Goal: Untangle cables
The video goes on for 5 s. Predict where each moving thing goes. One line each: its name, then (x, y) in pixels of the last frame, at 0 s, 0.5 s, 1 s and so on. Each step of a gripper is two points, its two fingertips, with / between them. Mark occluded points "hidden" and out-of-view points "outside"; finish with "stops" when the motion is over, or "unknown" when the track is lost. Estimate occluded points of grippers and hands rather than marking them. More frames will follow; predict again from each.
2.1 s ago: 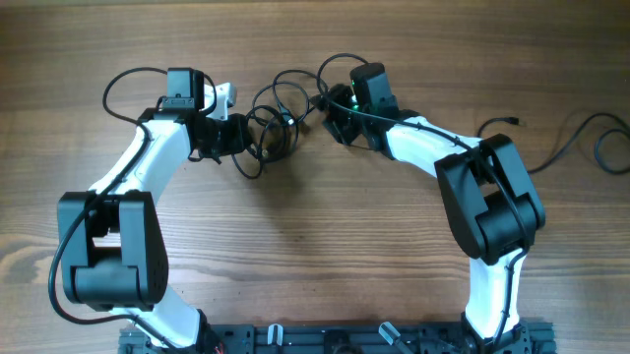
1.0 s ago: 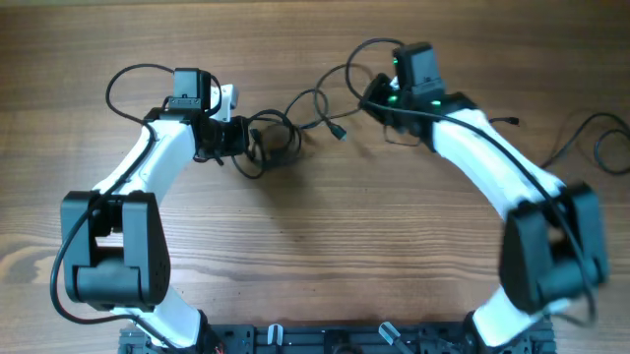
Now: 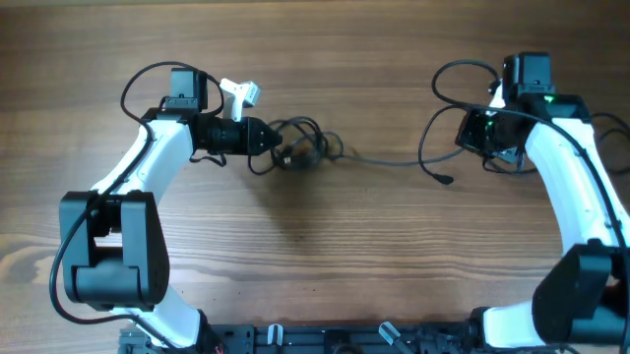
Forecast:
coiled black cable: (289, 147) (295, 148) (294, 160) (288, 179) (285, 177) (294, 134) (283, 170) (275, 188) (276, 197) (273, 195) (267, 205)
kinked black cable with plug: (384, 151) (380, 159) (375, 167) (368, 174) (369, 169) (369, 156) (365, 167) (361, 175) (357, 181) (355, 181) (359, 184)
robot's left gripper: (275, 139)/(282, 140) (263, 137)/(292, 140) (239, 121)/(239, 121) (209, 129)/(214, 127) (208, 129)/(215, 127) (207, 130)/(216, 127) (209, 128)/(217, 125) (222, 126)/(231, 124) (225, 126)/(233, 124) (261, 136)/(266, 137) (278, 149)/(287, 152)
robot's right gripper: (465, 141)/(466, 142) (445, 135)/(478, 148) (365, 133)/(389, 139) (256, 188)/(280, 187) (306, 168)/(318, 167) (335, 133)/(349, 133) (323, 160)/(341, 165) (310, 188)/(328, 195) (312, 209)/(332, 222) (307, 194)/(333, 216) (302, 206)/(323, 227)

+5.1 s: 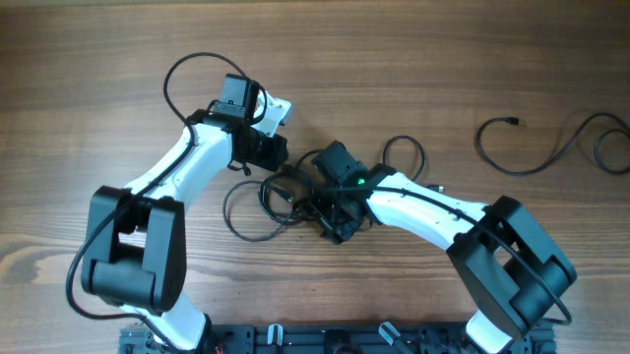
coiled black cable: (266, 207) (266, 211) (266, 213) (266, 213) (266, 213) (264, 212) (264, 211) (263, 213) (276, 206) (292, 198) (285, 174)
kinked black cable with plug: (360, 185) (359, 187) (358, 189) (358, 189) (358, 189) (358, 189) (358, 189) (358, 189) (355, 183) (351, 176) (373, 165)
robot's left gripper: (279, 153)/(288, 157) (285, 165)/(301, 173) (284, 161)/(304, 171) (284, 161)/(304, 172) (275, 157)/(297, 168) (275, 158)/(297, 169) (274, 158)/(297, 169) (277, 158)/(301, 170) (276, 160)/(300, 172) (281, 171)/(306, 184) (288, 166)/(293, 168)
robot's right gripper: (305, 217)/(322, 235) (321, 206)/(350, 228) (293, 205)/(329, 232) (294, 205)/(329, 231) (283, 185)/(316, 211) (304, 200)/(336, 234) (305, 204)/(330, 231) (306, 207)/(314, 222) (309, 217)/(310, 218) (331, 189)/(331, 190) (355, 155)/(355, 155)

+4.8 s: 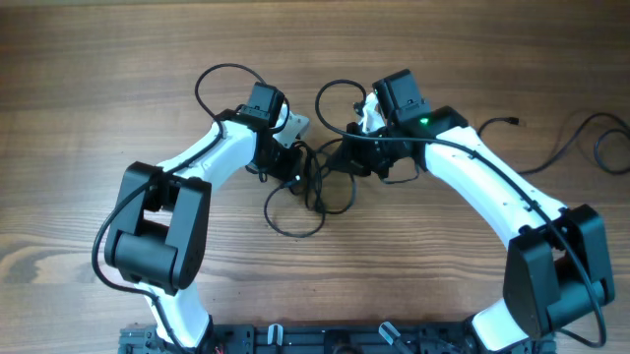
coiled black cable: (301, 193) (262, 147) (237, 122) (250, 145) (256, 147) stops
kinked black cable with plug: (348, 172) (409, 155) (431, 139) (383, 124) (345, 132) (337, 128) (336, 127) (337, 124) (338, 126) (334, 132) (333, 136)
robot's left gripper: (290, 169)/(298, 172) (231, 158)/(234, 157) (188, 160)/(188, 160) (227, 155)/(248, 139) (270, 138)/(279, 134) (297, 138)/(300, 137) (294, 147)/(301, 142) (299, 145)/(308, 139) (297, 135)/(312, 125) (280, 141)/(293, 133) (297, 141)/(311, 136)
robot's right gripper: (328, 165)/(329, 165) (412, 134)/(413, 135) (483, 109)/(483, 109) (382, 118)/(383, 118) (325, 139)/(326, 139) (323, 131)/(324, 131) (324, 130)/(325, 130) (328, 128)/(329, 128) (327, 128)/(328, 128) (321, 135)/(321, 135) (317, 139)/(318, 139)

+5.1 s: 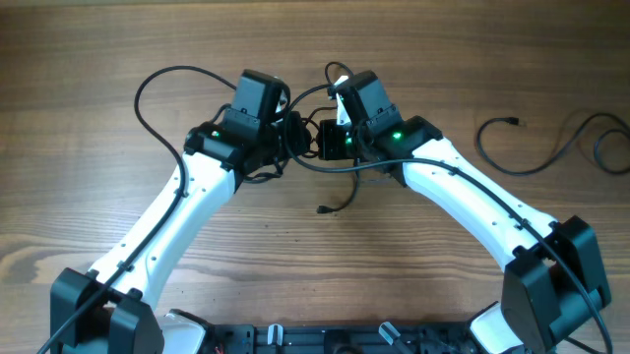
kinked black cable with plug: (333, 137) (321, 137) (315, 136) (327, 130) (307, 136) (306, 136) (306, 136) (309, 131) (323, 111) (321, 124) (319, 116)
robot's left gripper: (299, 139)/(310, 135) (288, 145)/(289, 145) (240, 124)/(240, 124) (273, 145)/(293, 131) (283, 154)/(293, 145) (269, 169)/(293, 144) (281, 164)/(286, 158) (283, 159)/(283, 159) (290, 108)/(290, 108) (214, 102)/(212, 97) (279, 168)/(304, 149)
robot's right gripper: (317, 139)/(318, 139) (319, 147)/(319, 147) (362, 148)/(362, 148) (326, 157)/(326, 157) (323, 156)/(324, 156) (323, 155)/(324, 155) (323, 155)/(324, 155) (323, 155)/(324, 155) (326, 145)/(327, 145) (360, 152)/(361, 152) (339, 137)/(339, 137)

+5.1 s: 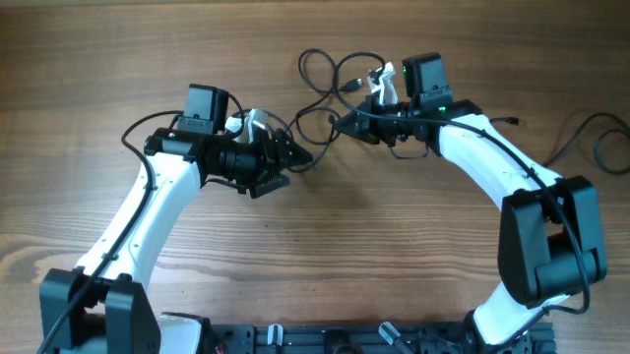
coiled black cable: (256, 147) (256, 147) (256, 147) (256, 147) (256, 147) (255, 147) (254, 148) (252, 148) (271, 152) (294, 156) (296, 158)
kinked black cable with plug: (319, 111) (316, 101) (315, 100) (317, 104) (324, 117) (401, 104) (452, 117) (503, 130) (513, 133) stops
robot's left gripper: (290, 179)/(311, 159) (288, 166)/(300, 130) (292, 168)/(297, 135) (295, 118)/(295, 118) (263, 146)/(272, 120) (222, 161)/(251, 131) (214, 158)/(245, 134) (187, 155)/(191, 151) (186, 157)/(195, 148) stops
robot's right gripper: (336, 125)/(336, 126) (330, 110)/(330, 110) (327, 109)/(327, 109) (346, 121)/(346, 122) (369, 138)/(370, 138) (569, 97)/(569, 98) (483, 89)/(514, 112) (246, 154)/(247, 154) (291, 150)/(292, 150) (301, 140)/(325, 131) (327, 148)/(329, 147)

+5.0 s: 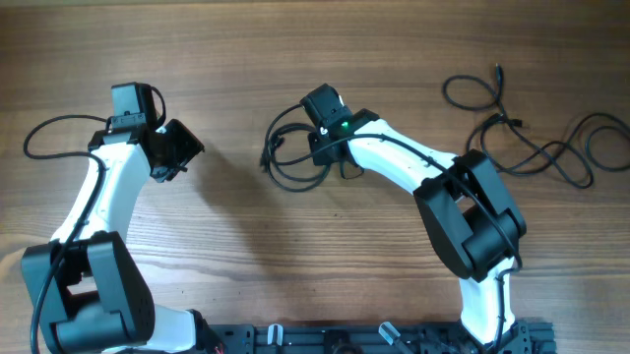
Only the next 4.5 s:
coiled black cable: (296, 158) (369, 140) (440, 119) (434, 120) stops
robot's left gripper: (182, 160)/(198, 145) (175, 168)/(207, 137) stops
robot's right gripper: (327, 148)/(329, 147) (411, 108)/(412, 108) (495, 105)/(540, 130) (495, 90)/(538, 116) (495, 90)/(538, 116) (495, 90)/(538, 116) (495, 90)/(538, 116) (508, 73)/(554, 102) (535, 49)/(586, 84) (564, 51)/(619, 90)

